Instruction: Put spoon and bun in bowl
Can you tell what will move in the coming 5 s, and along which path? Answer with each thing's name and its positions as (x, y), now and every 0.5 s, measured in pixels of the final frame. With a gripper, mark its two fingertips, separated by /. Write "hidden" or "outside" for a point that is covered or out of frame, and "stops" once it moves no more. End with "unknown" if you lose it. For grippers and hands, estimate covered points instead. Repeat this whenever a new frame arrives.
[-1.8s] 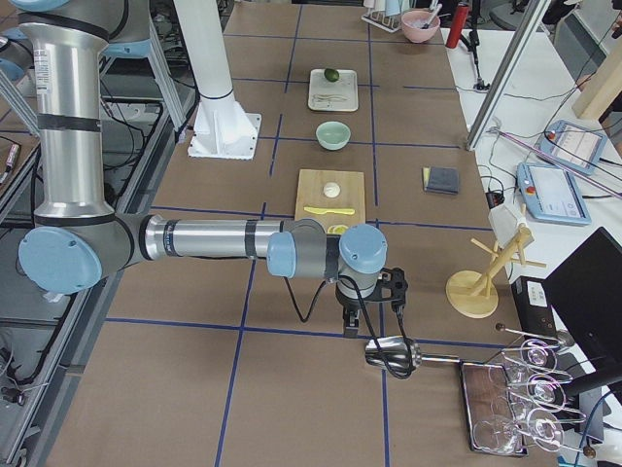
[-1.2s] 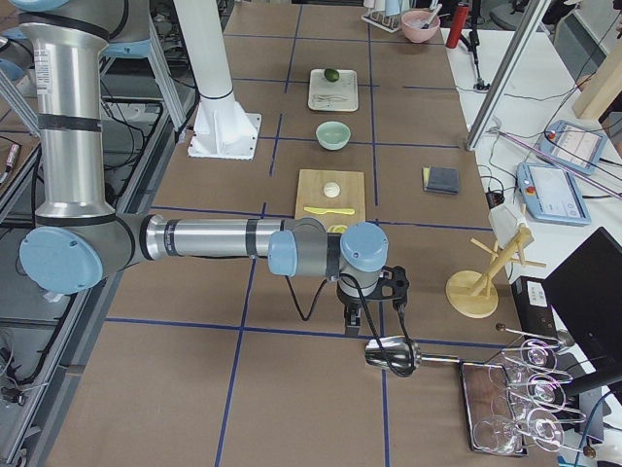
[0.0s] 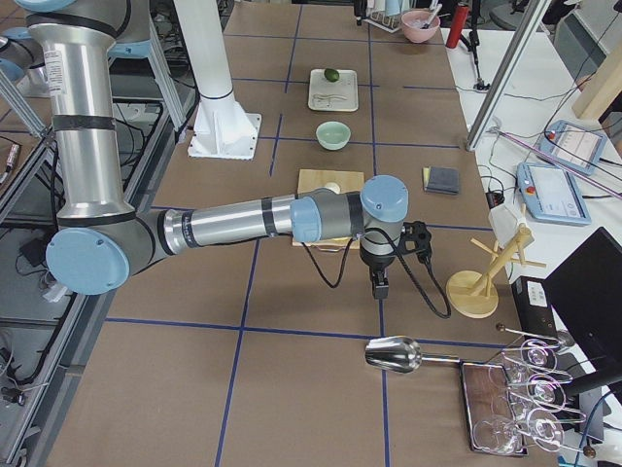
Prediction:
white spoon: (328, 97) (328, 97) (328, 97) (328, 97) (328, 97) (329, 96) (329, 93) (332, 90) (340, 88) (347, 86) (353, 82)
robot's left gripper: (361, 24)/(357, 29) (356, 48)/(354, 55) (344, 75)/(344, 84) (337, 92)/(337, 101) (336, 96)/(336, 103) (336, 98)/(336, 103) (336, 98)/(337, 100) (342, 90)/(342, 92) (349, 88)/(350, 89) (353, 88)/(354, 89) (358, 84)/(359, 85)
robot's right gripper: (372, 260)/(377, 293) (373, 245)/(376, 277) (371, 223)/(371, 254) (368, 211)/(367, 241) (367, 209)/(367, 239) (367, 209)/(366, 239) (367, 209)/(366, 239) (363, 194)/(361, 222) (359, 176)/(356, 200) (347, 170)/(345, 191) (338, 173)/(336, 192)

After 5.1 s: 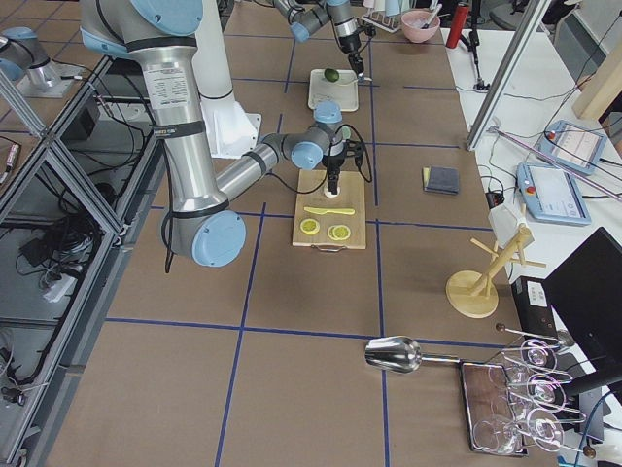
white round bun: (331, 189) (331, 189) (331, 189) (331, 189) (335, 183) (339, 178) (341, 170) (340, 152) (339, 135) (337, 126) (335, 126)
white spoon: (354, 82) (356, 81) (359, 90) (362, 101) hidden hidden hidden hidden (344, 133) stops
robot's left gripper: (359, 84)/(360, 85) (361, 83)/(362, 84) (366, 89)/(368, 90) (366, 102)/(368, 103) (358, 116)/(360, 116) (347, 123)/(349, 124) (348, 118)/(354, 120) (357, 91)/(362, 97) (367, 63)/(368, 73) (375, 42)/(373, 55) (378, 29)/(374, 43)
robot's right gripper: (337, 174)/(335, 193) (334, 181)/(332, 198) (333, 183)/(332, 197) (332, 188)/(332, 191) (333, 185)/(333, 188) (341, 177)/(340, 179) (343, 172)/(342, 174) (348, 147)/(348, 150) (342, 131)/(342, 133) (335, 124)/(335, 126) (337, 120)/(338, 122)

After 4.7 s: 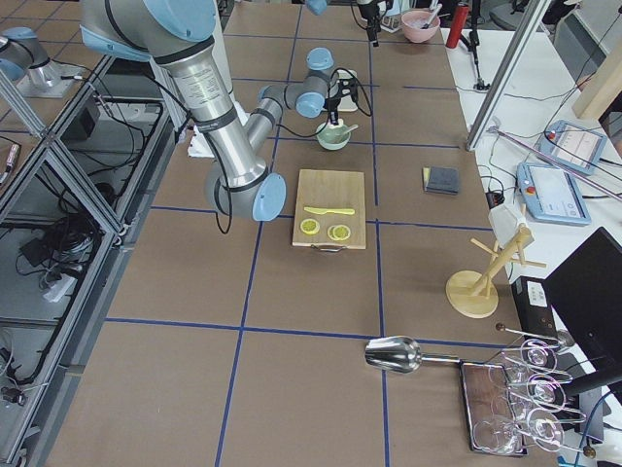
robot's left gripper: (377, 36)/(374, 50) (379, 24)/(375, 38) (381, 10)/(375, 24) (381, 1)/(375, 15) outside/(373, 2) outside outside outside stops
robot's right gripper: (336, 122)/(336, 125) (337, 117)/(338, 122) (336, 105)/(338, 123) (336, 105)/(339, 123) (337, 106)/(340, 125) (346, 118)/(348, 137) (353, 141)/(359, 158) (364, 170)/(373, 191) (368, 212)/(378, 238) (368, 269)/(378, 302) (359, 293)/(365, 328)

